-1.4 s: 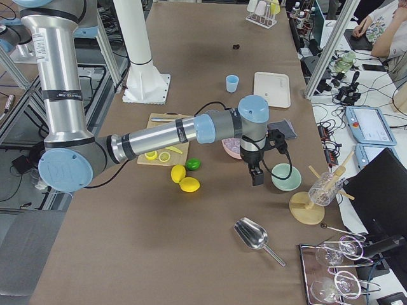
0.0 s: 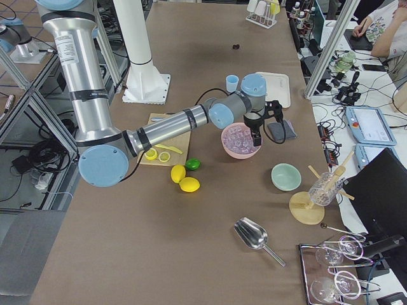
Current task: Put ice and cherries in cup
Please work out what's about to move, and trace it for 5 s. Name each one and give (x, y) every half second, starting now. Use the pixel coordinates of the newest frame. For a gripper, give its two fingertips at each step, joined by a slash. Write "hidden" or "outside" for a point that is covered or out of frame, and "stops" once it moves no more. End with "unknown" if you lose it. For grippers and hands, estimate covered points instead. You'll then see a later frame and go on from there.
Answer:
clear ice cube: (241, 148) (241, 148) (241, 148) (241, 148) (241, 148) (241, 144) (242, 133) (242, 123) (240, 109) (237, 94) (234, 78)
robot's right gripper: (250, 125)/(254, 142) (242, 126)/(245, 140) (240, 131)/(244, 144) (241, 134)/(245, 148) (238, 135)/(242, 149) (238, 138)/(241, 149) (239, 140)/(241, 144) (242, 130)/(243, 135) (243, 92)/(244, 95) (242, 71)/(242, 74) (238, 74)/(238, 77)

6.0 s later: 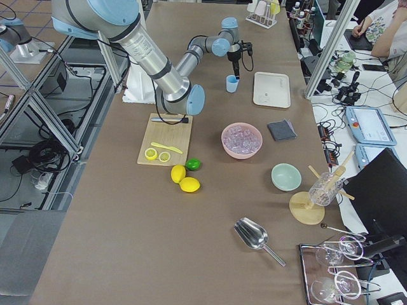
clear ice cube: (247, 147) (247, 147) (247, 147) (247, 147) (247, 147) (247, 147) (247, 147) (246, 146) (244, 141) (242, 123) (241, 94)
robot's right gripper: (237, 72)/(238, 78) (245, 72)/(247, 83) (245, 110)/(252, 122) (246, 127)/(255, 139) (244, 132)/(254, 143) (243, 134)/(253, 145) (242, 137)/(251, 147) (243, 139)/(249, 147) (244, 142)/(247, 145) (241, 119)/(243, 122) (242, 81)/(243, 83)

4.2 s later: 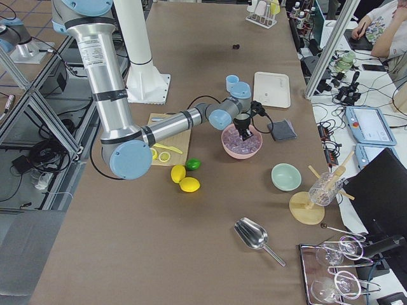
clear ice cube: (243, 139) (241, 111) (240, 82) (237, 77) (233, 76) hidden hidden hidden hidden hidden hidden
robot's left gripper: (254, 0)/(250, 6) (254, 0)/(250, 6) (254, 1)/(250, 6) (254, 1)/(249, 6) (254, 1)/(250, 7) (254, 1)/(250, 7) (254, 2)/(250, 7) (253, 5)/(250, 10) stops
robot's right gripper: (243, 137)/(245, 140) (242, 100)/(244, 102) (239, 72)/(240, 74) (236, 71)/(237, 73) (235, 74)/(236, 76) (239, 71)/(242, 79) (245, 99)/(251, 108) (244, 129)/(251, 138) (245, 139)/(253, 148) (242, 141)/(250, 151) (242, 141)/(249, 150)

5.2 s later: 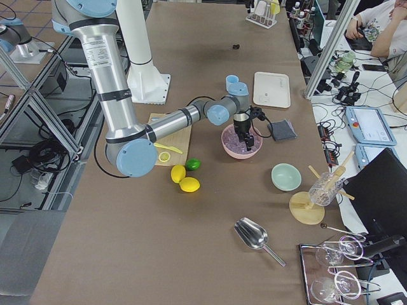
clear ice cube: (247, 151) (247, 151) (247, 151) (247, 151) (247, 151) (247, 151) (246, 148) (245, 145) (243, 139) (240, 114) (237, 89)
robot's right gripper: (242, 143)/(249, 150) (244, 146)/(251, 153) (245, 147)/(251, 153) (246, 148)/(252, 153) (246, 149)/(251, 153) (247, 148)/(250, 151) (247, 150)/(250, 152) (247, 148)/(250, 150) (245, 132)/(248, 134) (247, 99)/(249, 101) (241, 75)/(242, 77)

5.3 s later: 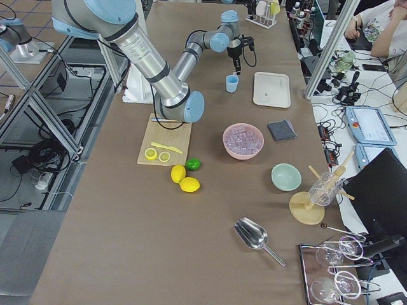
robot's left gripper: (254, 16)/(251, 21) (253, 18)/(250, 23) (253, 18)/(250, 23) (253, 19)/(250, 23) (249, 30)/(245, 35) (244, 36)/(241, 41) (241, 40)/(238, 45) (239, 43)/(236, 48) (238, 45)/(236, 48) (239, 46)/(238, 47) (245, 46)/(245, 47)
robot's right gripper: (238, 72)/(238, 74) (236, 70)/(237, 73) (236, 72)/(236, 75) (237, 70)/(239, 79) (245, 91)/(250, 104) (246, 132)/(255, 149) (242, 154)/(252, 173) (241, 158)/(252, 177) (239, 160)/(249, 179) stops

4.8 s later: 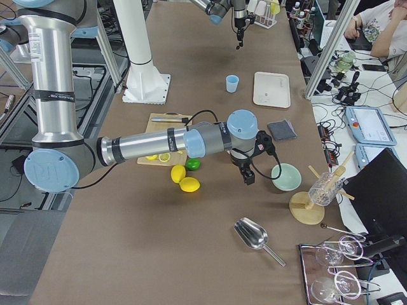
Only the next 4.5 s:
dark cherries: (238, 48) (242, 55) (240, 66) (236, 76) (234, 77) (233, 78) hidden hidden hidden hidden
robot's left gripper: (241, 45)/(240, 46) (247, 52)/(247, 53) (243, 65)/(243, 66) (239, 74)/(239, 75) (237, 77)/(237, 78) (236, 75)/(234, 79) (246, 45)/(245, 50) (257, 6)/(255, 12) outside outside
robot's right gripper: (237, 162)/(247, 181) (237, 161)/(246, 180) (237, 162)/(247, 181) (238, 160)/(248, 180) (237, 161)/(247, 180) (237, 161)/(246, 180) (236, 165)/(245, 184) (231, 171)/(240, 191) (224, 179)/(232, 200) (221, 186)/(228, 207)

